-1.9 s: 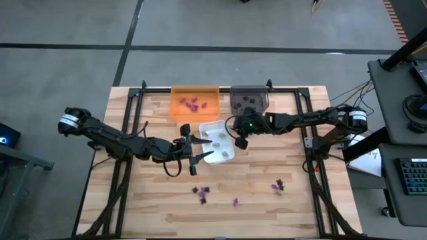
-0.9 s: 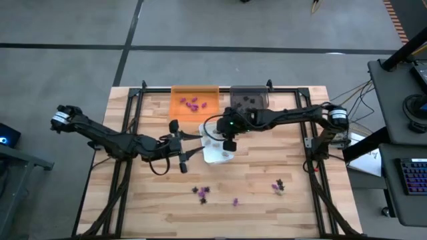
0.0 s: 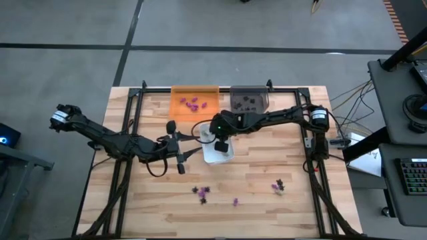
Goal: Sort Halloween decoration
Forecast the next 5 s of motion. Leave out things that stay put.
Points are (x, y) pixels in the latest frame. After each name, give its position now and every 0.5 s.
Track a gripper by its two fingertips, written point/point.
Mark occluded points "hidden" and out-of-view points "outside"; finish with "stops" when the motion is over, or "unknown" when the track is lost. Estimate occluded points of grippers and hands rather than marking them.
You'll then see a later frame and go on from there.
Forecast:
robot's left gripper: (200, 138)/(202, 147) (200, 138)/(202, 147) (198, 150)/(199, 159) (193, 175)/(193, 183) (190, 186)/(191, 193) (192, 189)/(192, 201) (199, 190)/(198, 202) (200, 190)/(200, 197) stops
robot's right gripper: (216, 133)/(216, 132) (215, 135)/(216, 131) (219, 136)/(219, 131) (233, 151)/(233, 146) (243, 170)/(242, 166) (245, 180)/(244, 176) (244, 184)/(243, 180) (244, 183)/(243, 179) stops

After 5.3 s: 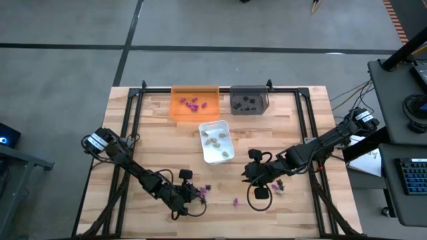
purple spider decoration: (202, 195) (201, 191) (196, 153) (188, 109) (185, 103) stops
robot's left gripper: (200, 192)/(200, 194) (199, 191)/(199, 193) (194, 152)/(194, 154) (184, 106)/(185, 107) (182, 100)/(183, 101) (181, 100)/(182, 101) (181, 99)/(184, 103) (192, 103)/(193, 107) (198, 131)/(199, 136) (203, 150)/(203, 155) (205, 149)/(205, 155)
robot's right gripper: (243, 180)/(242, 176) (243, 180)/(242, 176) (243, 180)/(242, 176) (241, 174)/(241, 169) (239, 167)/(239, 163) (239, 167)/(239, 162) (239, 166)/(239, 162) (237, 158)/(238, 154) (239, 172)/(240, 169) (256, 179)/(257, 176) (277, 179)/(280, 176)

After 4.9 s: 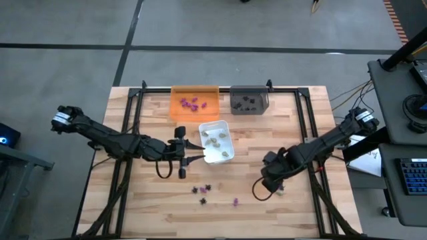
black spider decoration: (280, 182) hidden hidden hidden hidden hidden (273, 173) stops
robot's left gripper: (205, 150)/(205, 155) (205, 149)/(206, 154) (205, 147)/(206, 153) (205, 147)/(206, 153) (206, 147)/(207, 152) (219, 156)/(219, 158) (239, 162)/(239, 162) (256, 167)/(256, 167) (260, 170)/(260, 170) (262, 171)/(262, 171) (264, 176)/(264, 176)
robot's right gripper: (275, 178)/(278, 176) (281, 181)/(284, 179) (279, 185)/(280, 184) (281, 183)/(281, 183) (271, 169)/(271, 169) (272, 170)/(272, 170) (279, 173)/(279, 173) stops

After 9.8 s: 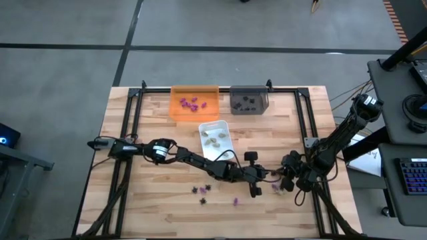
robot's left gripper: (269, 172)/(269, 172) (267, 172)/(267, 172) (266, 173)/(266, 173) (266, 177)/(266, 177) (262, 176)/(262, 176) (246, 178)/(246, 178) (248, 188)/(248, 188) (246, 187)/(246, 187) (247, 184)/(247, 184) (251, 176)/(251, 176) (243, 175)/(243, 175)
robot's right gripper: (277, 172)/(277, 172) (276, 172)/(276, 172) (274, 171)/(274, 171) (278, 171)/(278, 171) (269, 177)/(269, 177) (266, 182)/(266, 182) (259, 181)/(259, 181) (256, 180)/(256, 180) (251, 182)/(251, 182) (251, 179)/(251, 179) (262, 177)/(262, 177)

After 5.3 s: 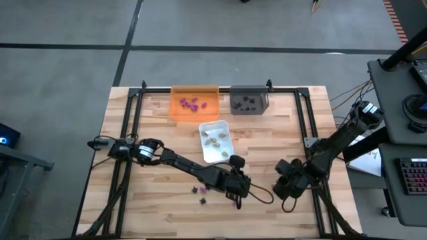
robot's left gripper: (244, 174)/(244, 174) (247, 174)/(247, 174) (248, 173)/(248, 173) (249, 169)/(249, 169) (250, 169)/(250, 169) (249, 167)/(249, 167) (241, 162)/(241, 162) (229, 161)/(229, 161) stops
robot's right gripper: (276, 182)/(276, 182) (300, 184)/(300, 184) (301, 183)/(301, 183) (297, 180)/(297, 180) (295, 180)/(295, 180) (294, 181)/(296, 178) (293, 180)/(296, 177) (293, 180)/(296, 176) (292, 179)/(294, 177) (291, 180)/(292, 179) (290, 179)/(290, 179)

